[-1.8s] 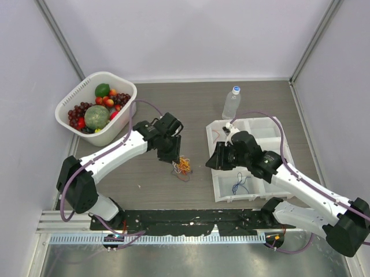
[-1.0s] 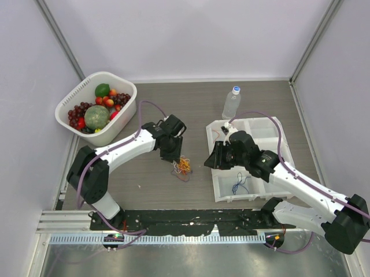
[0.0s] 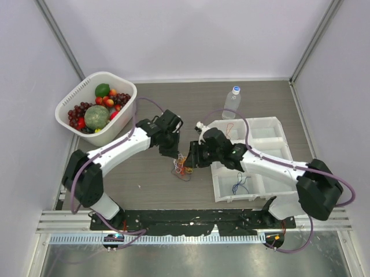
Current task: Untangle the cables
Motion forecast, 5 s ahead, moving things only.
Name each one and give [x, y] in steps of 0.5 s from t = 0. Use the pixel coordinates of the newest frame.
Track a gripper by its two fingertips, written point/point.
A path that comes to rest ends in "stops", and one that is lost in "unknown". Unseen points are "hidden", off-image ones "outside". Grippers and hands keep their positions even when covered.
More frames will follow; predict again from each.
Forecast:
white cable: [179, 164] [178, 149] [181, 136] [187, 140] [192, 144] [192, 142] [185, 149] [186, 157] [189, 161] [192, 162] [194, 164]
purple cable: [182, 171] [181, 167] [179, 164] [181, 164] stops
robot's left gripper: [177, 157]/[177, 157] [179, 135]/[179, 135] [143, 69]/[143, 69] [135, 65]/[135, 65] [186, 118]/[186, 118] [184, 123]/[184, 123] [179, 123]/[179, 123] [181, 128]/[181, 128] [190, 125]/[190, 125] [192, 127]/[192, 127] [195, 130]/[195, 130]
robot's right gripper: [185, 165]/[191, 164] [179, 166]/[184, 166] [181, 164]/[186, 164] [186, 154]/[195, 153] [191, 130]/[201, 124] [201, 123]/[214, 116] [203, 122]/[216, 114] [189, 130]/[200, 119] [179, 144]/[185, 134] [197, 131]/[208, 121] [187, 138]/[195, 126]

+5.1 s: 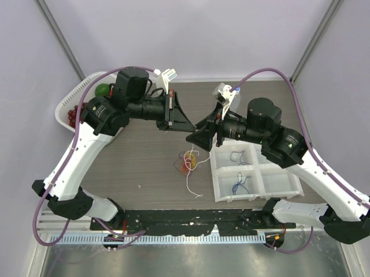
white cable: [194, 164] [194, 160] [272, 145] [278, 150] [269, 121] [284, 129] [280, 165] [276, 175] [277, 174] [279, 154] [278, 146]
robot's left gripper: [195, 129]/[195, 129] [194, 124]/[197, 123] [174, 115]/[187, 110] [174, 119]/[188, 114] [174, 119]/[188, 114] [171, 123]/[185, 118] [177, 123]/[191, 117] [176, 122]/[189, 116] [174, 121]/[187, 115] stops
robot's right gripper: [187, 138]/[194, 126] [194, 132]/[195, 132] [253, 129]/[253, 129] [301, 138]/[301, 138] [293, 105]/[294, 105] [316, 112]/[316, 113] [298, 144]/[299, 144] [299, 120]/[300, 120] [304, 135]/[304, 135] [311, 94]/[312, 94] [310, 130]/[310, 130]

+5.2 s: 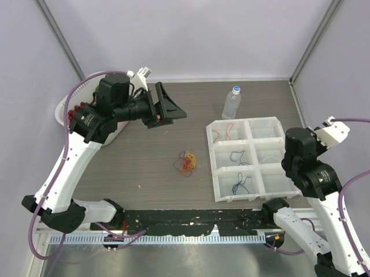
white cable: [274, 160] [269, 159] [266, 157] [267, 156] [268, 155] hidden [268, 155] [268, 155] [268, 155] hidden hidden
purple cable: [183, 164] [183, 164] [183, 164] [183, 164] [183, 164] [183, 164] [183, 164] [180, 161] [178, 156] [173, 133] [148, 82]
orange cable: [186, 165] [186, 165] [186, 165] [186, 165] [186, 165] [186, 165] [186, 165] [184, 165] [183, 166] [181, 163] [173, 150]
yellow cable: [190, 162] [190, 162] [190, 162] [190, 162] [190, 162] [190, 162] [190, 162] [189, 163] [188, 164] [187, 164] [178, 159]
robot's left gripper: [173, 121]/[186, 114] [172, 124]/[184, 117] [171, 129]/[183, 122] [169, 136]/[182, 130] [168, 141]/[181, 135] [166, 164]/[174, 159] [171, 167]/[177, 163] [174, 168]/[175, 167] [170, 157]/[170, 157] [170, 112]/[170, 112] [111, 59]/[111, 59]
robot's right gripper: [311, 137]/[312, 137] [281, 146]/[281, 146] [282, 150]/[283, 150] [269, 157]/[270, 157] [265, 144]/[278, 152] [203, 146]/[213, 146] [185, 158]/[194, 156] [189, 160]/[197, 158] [179, 163]/[190, 160] [175, 164]/[186, 163] [177, 161]/[188, 160]

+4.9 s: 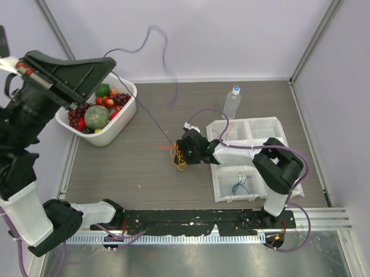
purple cable: [148, 79] [146, 96] [152, 108] [156, 98] [157, 83] [156, 92] [156, 101] [177, 132] [175, 157] [181, 155] [182, 154]
orange cable: [173, 150] [172, 152] [163, 160] [164, 160] [162, 157] [169, 158] [176, 159] stops
yellow cable: [179, 159] [176, 158] [164, 167] [166, 166] [165, 165] [165, 171] [165, 177] stops
robot's left gripper: [118, 56]/[118, 56] [117, 59]/[117, 59] [138, 79]/[138, 79] [136, 73]/[136, 73] [138, 55]/[138, 55] [100, 28]/[100, 28] [126, 57]/[126, 57] [174, 108]/[174, 108] [179, 121]/[179, 121] [178, 118]/[178, 118] [178, 117]/[178, 117]
robot's right gripper: [176, 161]/[187, 161] [180, 157]/[192, 156] [172, 128]/[184, 125] [161, 154]/[170, 144] [156, 143]/[159, 141] [169, 162]/[173, 160] [181, 147]/[194, 141] [193, 116]/[208, 108] [177, 126]/[184, 117] [164, 133]/[172, 127] [169, 126]/[174, 123]

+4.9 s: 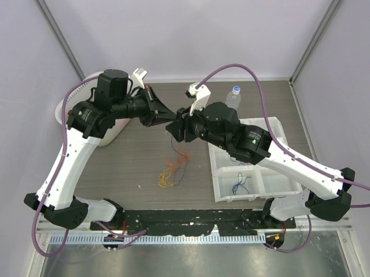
purple cable: [180, 157] [187, 146] [226, 147] [241, 152] [237, 155] [232, 158] stops
robot's left gripper: [178, 118]/[178, 118] [174, 118]/[178, 114] [162, 114]/[173, 105] [164, 117]/[175, 107] [165, 117]/[176, 107] [167, 122]/[177, 112] [168, 126]/[179, 116] [169, 128]/[179, 118] [169, 133]/[180, 124] [162, 160]/[169, 158] [160, 162]/[166, 159]
robot's right gripper: [167, 127]/[175, 122] [176, 125]/[177, 124] [225, 106]/[226, 106] [244, 118]/[244, 118] [230, 115]/[231, 115] [244, 136]/[244, 136] [232, 156]/[233, 156] [231, 153]/[232, 153] [229, 143]/[241, 145] [218, 154]/[227, 155] [193, 166]/[201, 165]

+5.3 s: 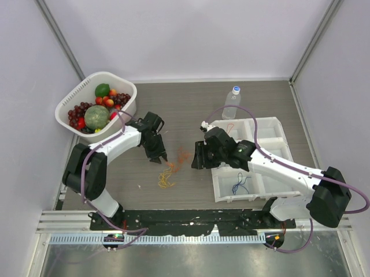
purple cable: [230, 159] [230, 159] [230, 158] [231, 153] [230, 155] [229, 158] [229, 155] [230, 152] stops
orange cable: [179, 160] [173, 162] [168, 159] [166, 137] [167, 126] [168, 128] [168, 125] [165, 112] [146, 105] [118, 98] [105, 102]
yellow cable: [165, 179] [165, 168] [165, 158] [171, 153] [170, 142] [168, 146] [177, 161] [189, 170] [185, 174] [185, 172] [180, 164]
robot's left gripper: [161, 162]/[166, 160] [162, 150]/[162, 150] [159, 134]/[159, 134] [157, 107]/[157, 107] [157, 105]/[157, 105] [159, 105]/[159, 105] [160, 94]/[160, 94] [152, 79]/[152, 79] [113, 61]/[113, 61] [69, 47]/[69, 47] [52, 44]/[52, 44]
robot's right gripper: [193, 166]/[201, 165] [177, 164]/[188, 162] [158, 146]/[166, 143] [169, 160]/[172, 160] [174, 154]/[186, 150] [168, 119]/[181, 113] [170, 132]/[172, 132] [182, 159]/[185, 157] [183, 168]/[192, 165] [184, 169]/[194, 165] [184, 168]/[195, 164]

